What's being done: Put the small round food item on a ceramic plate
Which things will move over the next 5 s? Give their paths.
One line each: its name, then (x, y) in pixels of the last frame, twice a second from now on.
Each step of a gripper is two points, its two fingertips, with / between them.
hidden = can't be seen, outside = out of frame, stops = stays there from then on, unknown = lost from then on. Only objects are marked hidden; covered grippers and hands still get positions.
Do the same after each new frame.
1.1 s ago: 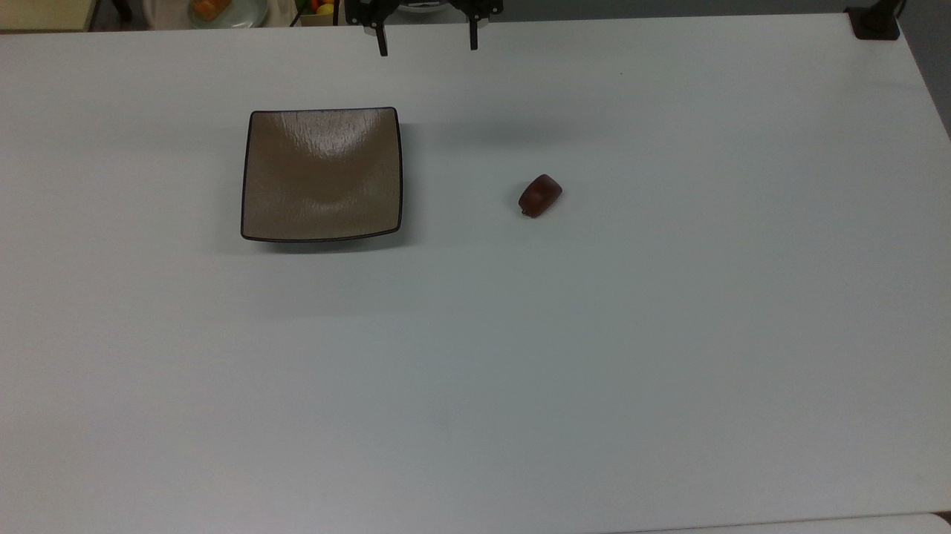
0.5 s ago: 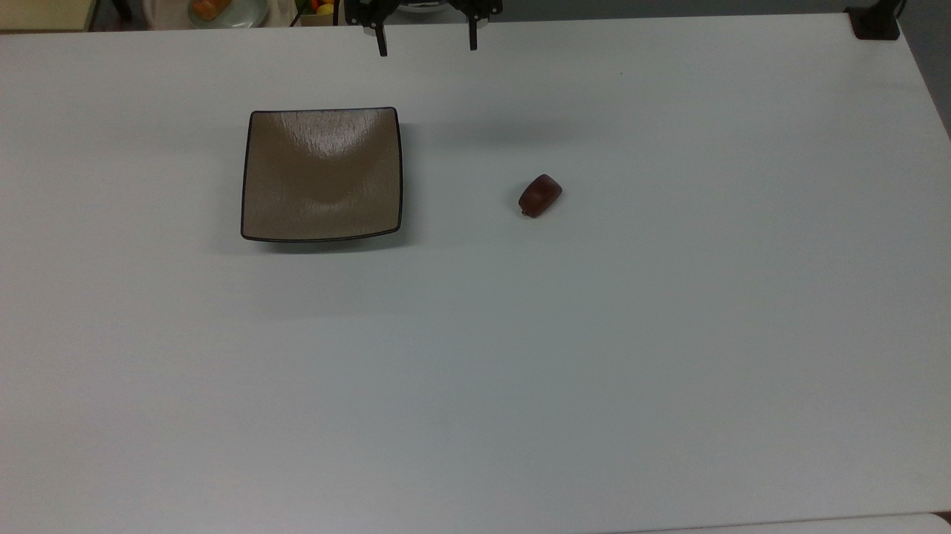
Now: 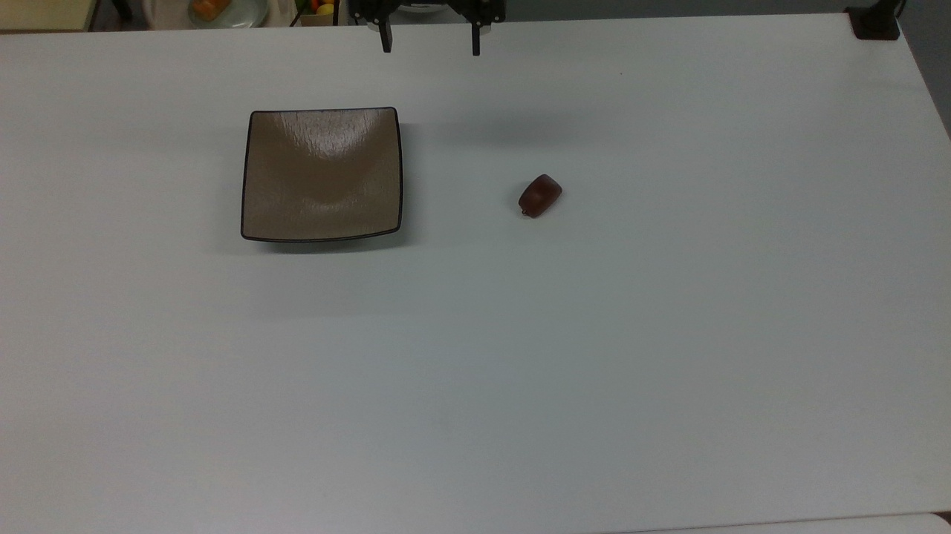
small reddish-brown food item: (539, 196) (539, 196) (539, 196) (539, 196) (539, 196) (539, 196) (538, 196) (537, 196) (539, 193) (535, 175) (481, 114)
gripper: (392, 50)/(471, 53) (438, 55)/(508, 75) (472, 84)/(540, 105) (508, 139)/(569, 164) (520, 165)/(576, 190) (523, 182)/(576, 207) (526, 192)/(566, 211) (540, 202)/(552, 208) (543, 205)/(549, 207) (541, 183)/(547, 185) (483, 112)/(490, 113)

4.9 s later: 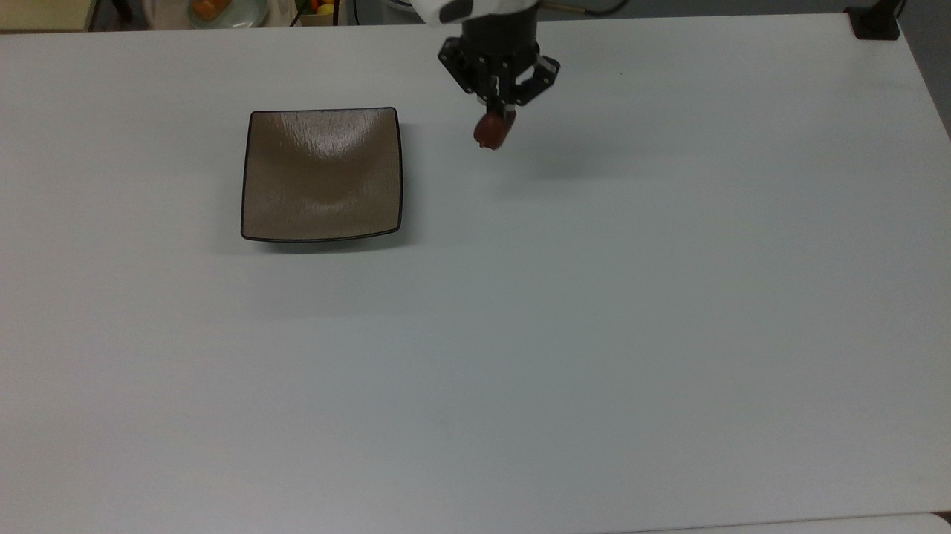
small reddish-brown food item: (495, 126) (439, 75) (387, 72) (339, 100) (326, 157) (331, 180) stops
gripper: (498, 128)/(504, 129) (438, 69)/(446, 70) (385, 68)/(393, 67) (332, 94)/(341, 93) (323, 156)/(331, 155) (329, 182)/(338, 181) (328, 188)/(342, 187) (300, 186)/(358, 180) (284, 167)/(351, 161) (271, 36)/(350, 39) (315, 16)/(398, 17)

